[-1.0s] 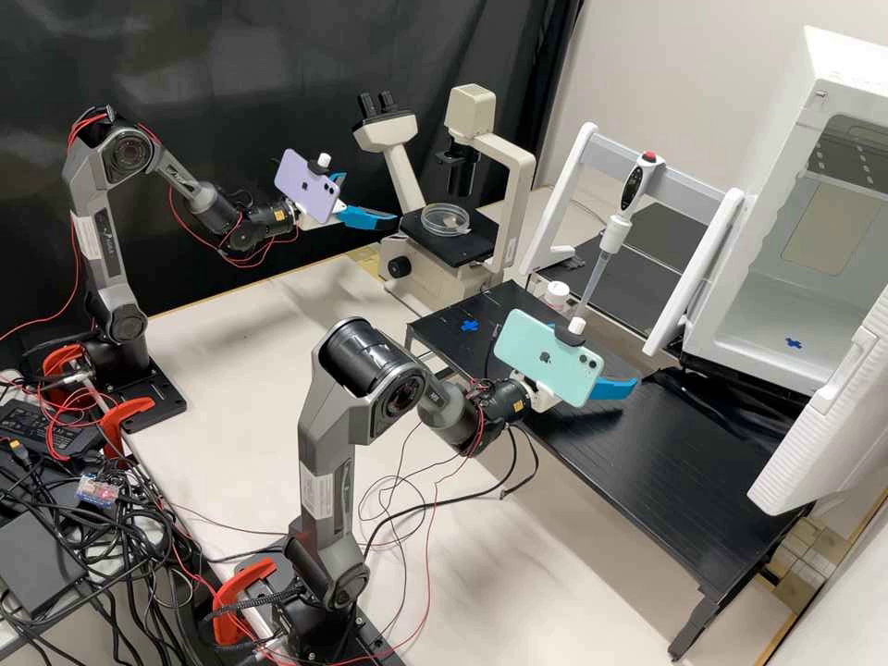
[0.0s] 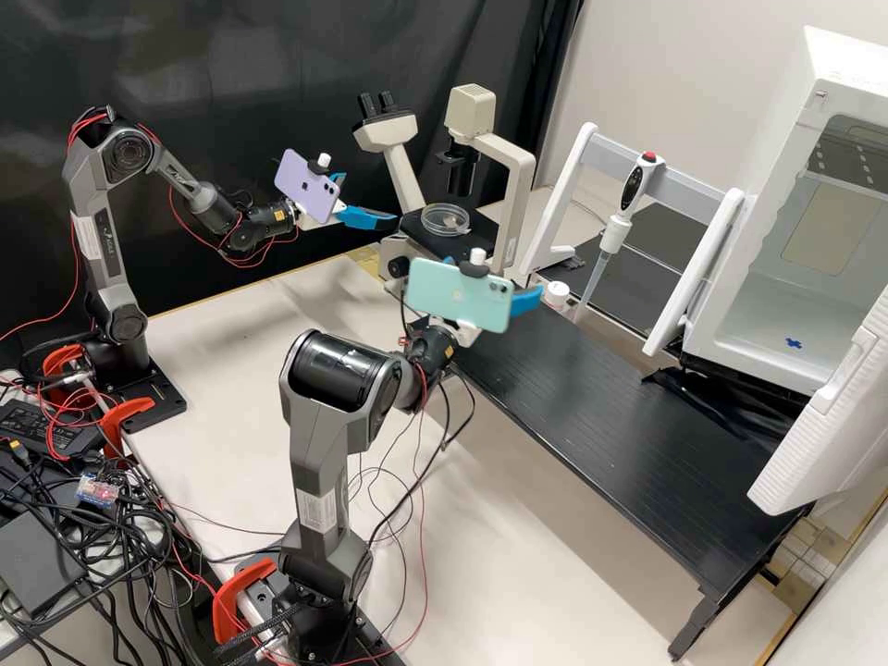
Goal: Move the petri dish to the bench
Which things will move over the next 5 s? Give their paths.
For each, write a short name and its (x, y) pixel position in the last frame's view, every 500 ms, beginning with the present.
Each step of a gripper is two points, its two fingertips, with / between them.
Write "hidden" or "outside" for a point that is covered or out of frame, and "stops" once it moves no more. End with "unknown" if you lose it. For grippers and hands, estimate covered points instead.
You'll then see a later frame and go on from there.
clear petri dish: (445, 219) (445, 219) (445, 219) (445, 219) (445, 219) (445, 219) (452, 220) (459, 223) (456, 231) (465, 269) (471, 298)
robot's right gripper: (539, 291)/(469, 265) (467, 215)/(398, 212) (472, 194)/(406, 187) (484, 215)/(423, 200) (473, 230)/(438, 221) (478, 237)/(443, 228) (483, 238)/(448, 229) (485, 243)/(449, 234) (472, 233)/(432, 224) (507, 271)/(465, 259) (498, 301)/(456, 289)

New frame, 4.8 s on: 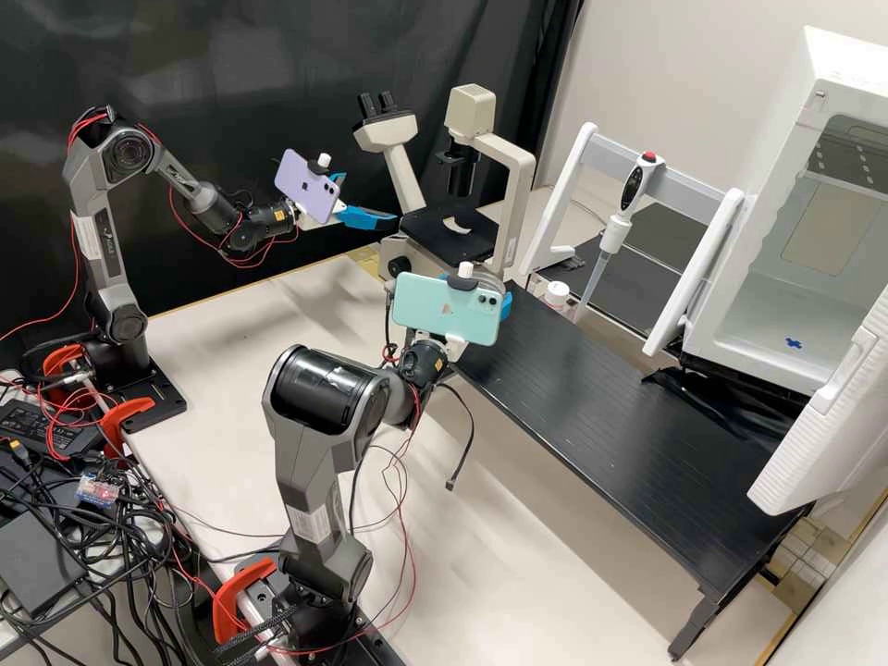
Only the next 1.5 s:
clear petri dish: (470, 291) (471, 309) (472, 320) (473, 322)
robot's right gripper: (502, 294)/(459, 282) (493, 322)/(452, 309) (510, 331)/(440, 311) (493, 283)/(414, 273)

